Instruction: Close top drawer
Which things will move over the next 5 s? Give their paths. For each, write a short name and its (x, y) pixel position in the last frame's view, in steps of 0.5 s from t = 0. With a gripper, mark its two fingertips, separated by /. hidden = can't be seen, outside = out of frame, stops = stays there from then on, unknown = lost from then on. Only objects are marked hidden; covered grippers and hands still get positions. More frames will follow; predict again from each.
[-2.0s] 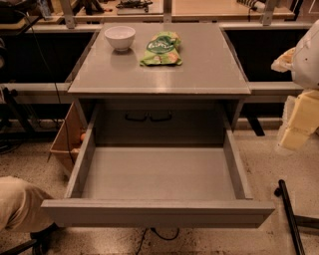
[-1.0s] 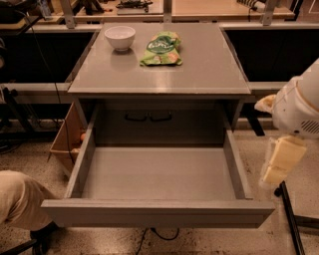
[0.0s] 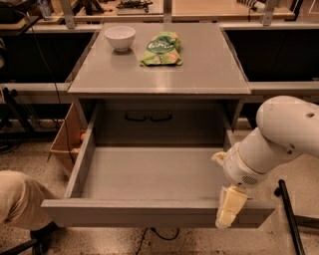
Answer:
gray drawer: (159, 164) (159, 164) (158, 164) (158, 160) (158, 153) (159, 146) (159, 140) (158, 130) (158, 129) (159, 127) (159, 127)
robot gripper with yellow fingers: (222, 226)/(213, 158) (211, 231)/(205, 165) (194, 224)/(189, 171) (178, 211)/(172, 169) (164, 197)/(159, 151) (153, 184)/(148, 141) (147, 174)/(142, 150) (142, 158)/(141, 148) (141, 157)/(139, 148) (137, 153)/(135, 145) (143, 150)/(141, 144)

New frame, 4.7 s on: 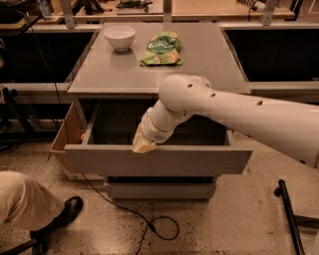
gray drawer: (159, 127) (159, 127) (159, 127) (159, 127) (159, 127) (159, 127) (159, 127) (159, 125) (159, 119) (159, 115) (159, 111)
robot gripper with yellow fingers: (136, 151)/(134, 144) (146, 150)/(145, 144) (157, 149)/(155, 143) (164, 150)/(163, 144) (166, 155)/(166, 148) (163, 161)/(164, 155) (159, 161)/(160, 156) (156, 156)/(157, 151) (151, 150)/(152, 145) (148, 145)/(149, 140) (142, 139)/(144, 134)

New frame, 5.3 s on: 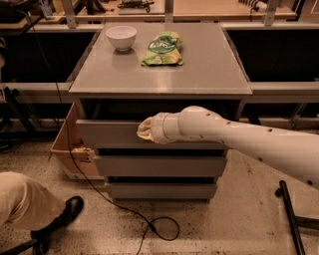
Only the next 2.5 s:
robot gripper with yellow fingers: (138, 134)/(139, 129) (136, 135)/(138, 130) (134, 133)/(135, 128) (131, 129)/(133, 125) (135, 129)/(136, 125) (151, 131)/(153, 126)

